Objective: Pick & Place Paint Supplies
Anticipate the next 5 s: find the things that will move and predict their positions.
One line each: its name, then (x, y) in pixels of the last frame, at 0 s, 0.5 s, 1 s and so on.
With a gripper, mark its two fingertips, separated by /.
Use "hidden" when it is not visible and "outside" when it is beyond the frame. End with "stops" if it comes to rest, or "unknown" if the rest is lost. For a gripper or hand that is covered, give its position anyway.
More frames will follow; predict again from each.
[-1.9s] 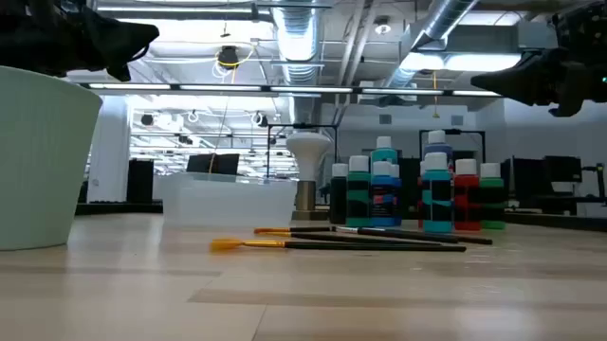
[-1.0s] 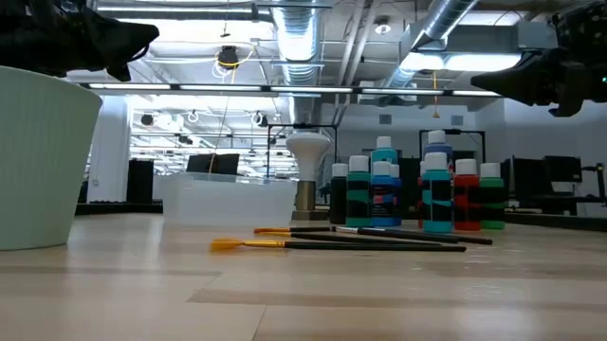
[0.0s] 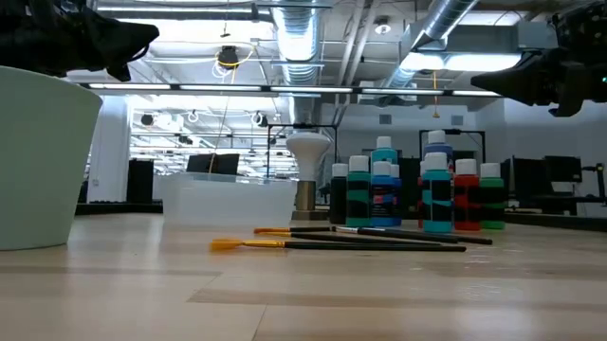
robot's left gripper: (159, 33)/(159, 33) (159, 32)/(159, 32) (154, 14)/(154, 14) (154, 13)/(154, 13) (153, 9)/(153, 9) outside outside outside (149, 5)/(149, 5) (159, 35)/(158, 27) (164, 51)/(164, 43)
robot's right gripper: (472, 81)/(472, 81) (472, 81)/(472, 81) (472, 81)/(472, 81) (472, 80)/(472, 80) (476, 49)/(476, 49) (479, 38)/(479, 38) (483, 27)/(482, 30) outside/(476, 16) (428, 22)/(444, 32) (378, 74)/(395, 81) (372, 118)/(389, 124)

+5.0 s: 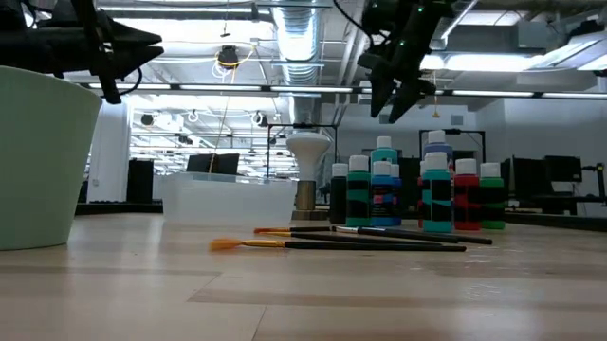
large teal paint bottle: (384, 179) (384, 179) (384, 179) (384, 179) (373, 183) (356, 201) (353, 206) (353, 206) (352, 206) (355, 205) (365, 173)
robot's left gripper: (164, 51)/(164, 43) (166, 58)/(166, 50) (166, 58)/(166, 51) (166, 58)/(166, 51) (166, 58)/(166, 51) (166, 59)/(166, 51) (166, 62)/(166, 51) (166, 66)/(165, 47) (166, 66)/(165, 46) (168, 71)/(168, 51) (170, 73)/(170, 53)
robot's right gripper: (372, 118)/(389, 124) (377, 134)/(394, 138) (376, 139)/(393, 142) (379, 147)/(390, 148) (386, 148)/(386, 148) (379, 138)/(385, 140) (352, 144)/(357, 145) (358, 196)/(361, 196) (361, 211)/(364, 208) (369, 221)/(371, 219) (372, 189)/(376, 190)

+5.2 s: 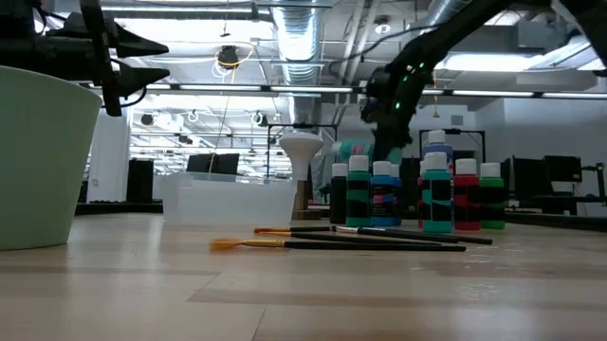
large teal paint bottle: (370, 152) (364, 82) (341, 45) (325, 15) (319, 0) stops
robot's left gripper: (170, 72)/(170, 53) (167, 59)/(166, 39) (189, 40)/(187, 13) outside outside outside outside outside outside outside outside
robot's right gripper: (373, 162)/(378, 164) (359, 87)/(363, 94) (336, 45)/(337, 55) (316, 14)/(314, 29) outside/(305, 9) outside/(303, 4) outside/(302, 1) outside/(302, 2) outside/(303, 4) stops

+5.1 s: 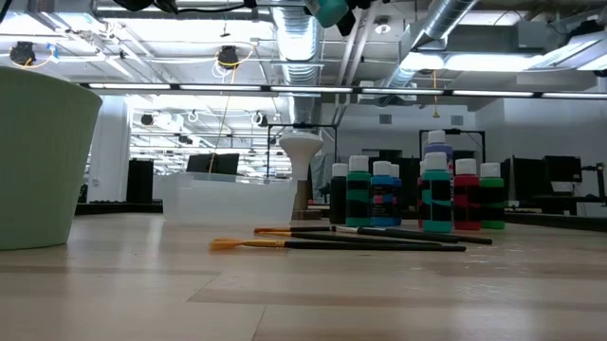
large teal paint bottle: (319, 0) (304, 18) (285, 45) (257, 83) (226, 123) (206, 154) (200, 166) stops
robot's left gripper: outside outside (269, 8)/(270, 2) (253, 44)/(255, 40) (232, 88)/(234, 84) (215, 113)/(216, 110) (209, 122)/(211, 120) (209, 122)/(211, 120) (209, 122)/(212, 119) (209, 122)/(213, 118) (208, 99)/(214, 91)
robot's right gripper: outside/(304, 9) outside/(331, 13) outside/(393, 0) outside/(402, 10) outside/(393, 18) outside/(392, 17) outside/(392, 17) outside/(393, 17) outside/(393, 18) outside/(393, 17) (398, 16)/(402, 32)

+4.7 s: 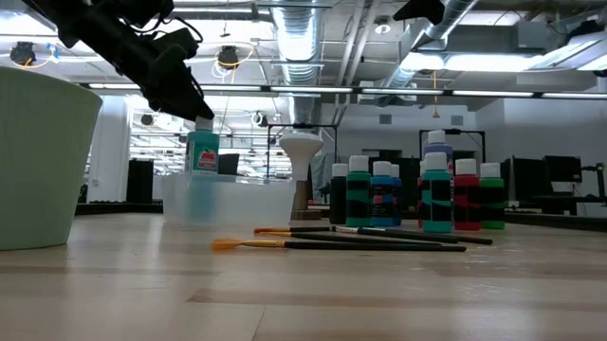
large blue-violet paint bottle: (437, 177) (437, 177) (437, 177) (437, 177) (437, 177) (437, 177) (439, 176) (430, 138) (365, 109) (285, 118) (268, 156)
robot's left gripper: (208, 122)/(213, 118) (202, 78)/(209, 67) (190, 19)/outside (179, 6)/outside stops
robot's right gripper: outside/(394, 18) (404, 34)/(410, 46) (415, 92)/(424, 99) (421, 102)/(433, 108) (429, 129)/(441, 134) (431, 141)/(441, 145) (437, 141)/(442, 144) (433, 106)/(439, 108) (371, 67)/(377, 71) (287, 71)/(292, 76) (274, 124)/(280, 127)

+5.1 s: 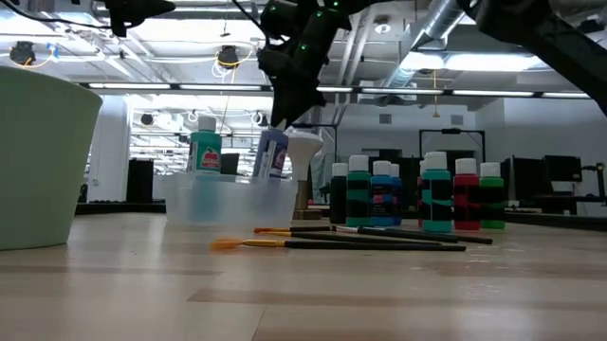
large blue-violet paint bottle: (268, 165) (260, 172) (240, 172) stops
robot's left gripper: (178, 8)/outside (178, 7)/outside (178, 7)/outside (178, 7)/outside (189, 13)/outside (275, 28)/(281, 9) (324, 95)/(334, 86) (336, 130)/(345, 125) (339, 155)/(347, 152) (338, 172)/(346, 171) (341, 170)/(344, 170)
robot's right gripper: (272, 127)/(277, 130) (265, 129)/(273, 133) (253, 122)/(263, 127) (263, 72)/(274, 82) (335, 20)/(344, 33) outside outside outside outside stops

